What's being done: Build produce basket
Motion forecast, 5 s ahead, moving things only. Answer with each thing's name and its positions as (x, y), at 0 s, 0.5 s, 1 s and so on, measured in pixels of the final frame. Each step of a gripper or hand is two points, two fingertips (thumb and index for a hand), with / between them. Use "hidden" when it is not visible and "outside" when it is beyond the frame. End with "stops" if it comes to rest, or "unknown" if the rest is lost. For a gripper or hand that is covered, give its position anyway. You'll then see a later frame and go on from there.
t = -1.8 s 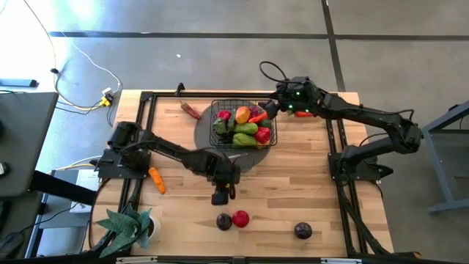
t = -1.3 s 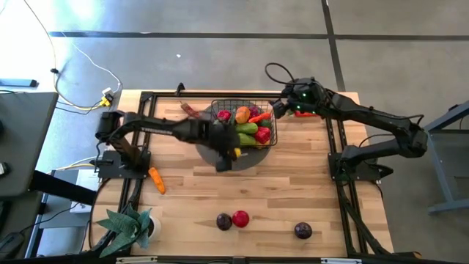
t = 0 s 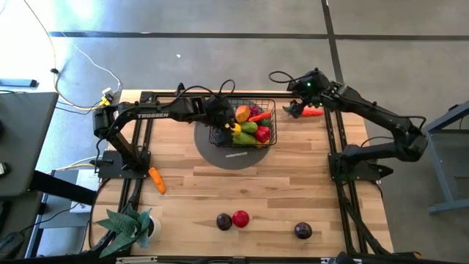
carrot with green leaves: (303, 111) (303, 111) (303, 111) (303, 111) (305, 112) (306, 110) (300, 97) (284, 88) (272, 98) (264, 105) (261, 107)
robot's left gripper: (230, 120)/(234, 131) (228, 114)/(232, 126) (220, 100)/(226, 112) (219, 98)/(225, 110) (218, 97)/(225, 109) (214, 92)/(221, 103) (204, 84)/(214, 93) (190, 83)/(200, 90) (183, 90)/(194, 95) (185, 96)/(194, 103) (193, 98)/(193, 110)
robot's right gripper: (290, 102)/(300, 92) (293, 111)/(300, 99) (297, 117)/(302, 106) (297, 119)/(302, 108) (300, 117)/(303, 112) (303, 114)/(306, 111) (296, 100)/(300, 98) (279, 90)/(282, 90) (267, 99)/(270, 99) (257, 106)/(261, 106) (256, 110)/(259, 110)

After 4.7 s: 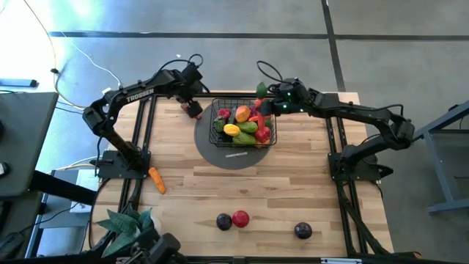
carrot with green leaves: (261, 107) (261, 108) (256, 121) (252, 130) stops
reddish sweet potato: (191, 111) (191, 111) (191, 111) (191, 112) (191, 112) (189, 112) (184, 113) (188, 102) (188, 99) (208, 97) (219, 98)
human hand: outside (142, 257)/(152, 236) (146, 256)/(156, 234) (149, 257)/(158, 236) (151, 259)/(158, 238) (152, 260)/(157, 240) (152, 263)/(155, 246) outside outside outside outside
robot's left gripper: (188, 97)/(195, 106) (195, 100)/(192, 112) (195, 104)/(191, 114) (193, 107)/(189, 118) (193, 110)/(191, 120) (193, 113)/(192, 121) (192, 115)/(192, 117) (197, 102)/(197, 105) (200, 99)/(201, 101) (218, 95)/(219, 98) (229, 95)/(230, 98)

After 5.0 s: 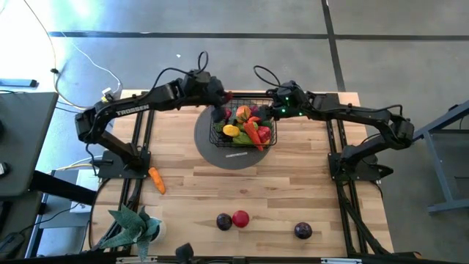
reddish sweet potato: (219, 98) (227, 103) stops
robot's left gripper: (229, 95)/(230, 98) (231, 99)/(234, 104) (228, 96)/(231, 104) (215, 98)/(218, 107) (215, 113)/(217, 123) (217, 128)/(219, 137) (215, 139)/(217, 148) stops
robot's right gripper: (253, 114)/(259, 114) (251, 121)/(256, 120) (249, 129)/(254, 127) (246, 153)/(251, 148) (261, 188)/(266, 182) (279, 211)/(284, 203) (300, 233)/(303, 217) (306, 242)/(307, 225) (301, 238)/(303, 223) (288, 229)/(291, 218) (267, 196)/(272, 187)

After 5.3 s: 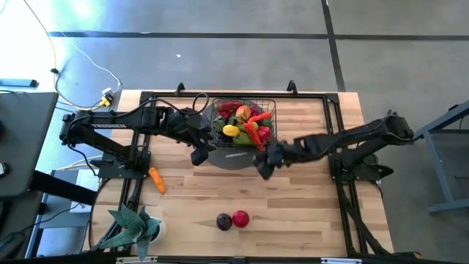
dark purple plum: (261, 159) (261, 129) (263, 118) (265, 117) stops
robot's left gripper: (213, 140)/(216, 149) (215, 139)/(216, 148) (216, 139)/(219, 148) (217, 151)/(220, 160) (215, 171)/(215, 182) (212, 181)/(213, 192) (218, 194)/(215, 207) (220, 207)/(212, 217) (222, 213)/(213, 221) (227, 214)/(217, 222) (227, 216)/(217, 222)
robot's right gripper: (256, 168)/(263, 160) (256, 131)/(264, 125) (259, 118)/(269, 111) (260, 117)/(270, 108) (261, 117)/(270, 107) (266, 115)/(275, 104) (266, 123)/(275, 112) (265, 126)/(274, 117) stops

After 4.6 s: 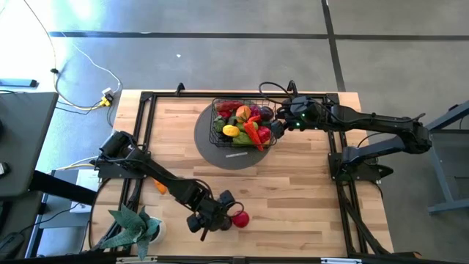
dark purple plum: (224, 221) (228, 224) (230, 227) (229, 230) (229, 230) (229, 230) (229, 233) (230, 233) (231, 231) (230, 230) (228, 222)
robot's left gripper: (226, 215)/(216, 222) (227, 215)/(217, 222) (231, 220)/(221, 227) (222, 215)/(215, 225) (225, 212)/(217, 224) (230, 222)/(220, 234) (232, 226)/(222, 237) (234, 227)/(224, 238) (233, 226)/(226, 233) (231, 225)/(226, 231) (229, 220)/(224, 225)

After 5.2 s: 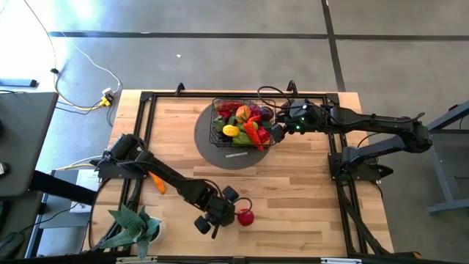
dark purple plum: (226, 218) (229, 198) (235, 152) (230, 115) (227, 103) (228, 108) (228, 112) stops
robot's left gripper: (227, 214)/(223, 219) (230, 197)/(226, 203) (235, 154)/(234, 161) (224, 106)/(226, 112) (225, 100)/(226, 106) (224, 97)/(227, 109) (222, 94)/(226, 107) (214, 100)/(219, 114) (208, 128)/(212, 141) (202, 138)/(207, 151) (202, 138)/(208, 150)
robot's right gripper: (265, 128)/(274, 121) (265, 129)/(274, 121) (264, 130)/(273, 122) (264, 139)/(270, 129) (262, 139)/(270, 130) (263, 138)/(272, 130) (263, 138)/(273, 131) (256, 143)/(262, 135) (248, 163)/(250, 149) (248, 188)/(247, 168) (249, 211)/(244, 188)

